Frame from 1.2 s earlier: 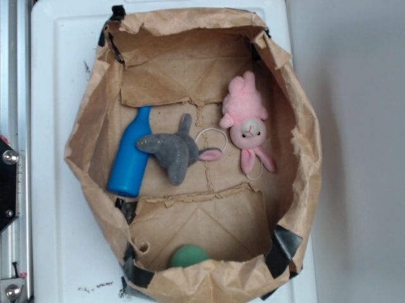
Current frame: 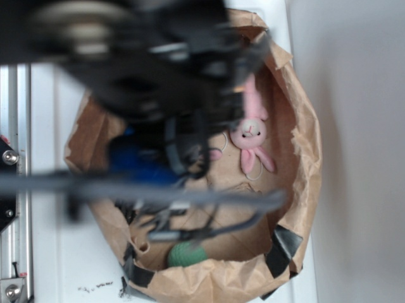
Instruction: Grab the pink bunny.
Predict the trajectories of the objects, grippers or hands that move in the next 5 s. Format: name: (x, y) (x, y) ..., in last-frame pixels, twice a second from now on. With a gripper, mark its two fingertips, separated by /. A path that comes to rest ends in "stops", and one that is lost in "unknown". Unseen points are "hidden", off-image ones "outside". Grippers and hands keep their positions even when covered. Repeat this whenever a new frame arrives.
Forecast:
black robot gripper: (155, 180)/(165, 107) (174, 169)/(175, 101) (193, 158)/(185, 95) (192, 173)/(196, 116) (184, 174)/(192, 119) (194, 155)/(201, 101) (204, 136)/(210, 83) (216, 122)/(221, 70) (231, 129)/(242, 82) (242, 145)/(256, 99) (253, 161)/(269, 117)

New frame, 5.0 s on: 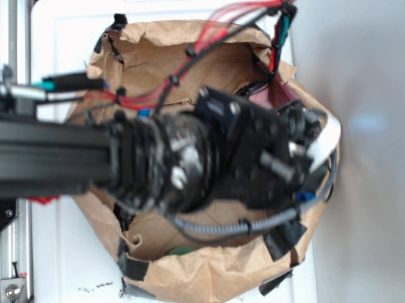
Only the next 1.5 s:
black robot gripper: (253, 161)/(269, 117) (250, 150)/(260, 110) (246, 138)/(251, 103) (244, 129)/(244, 98)

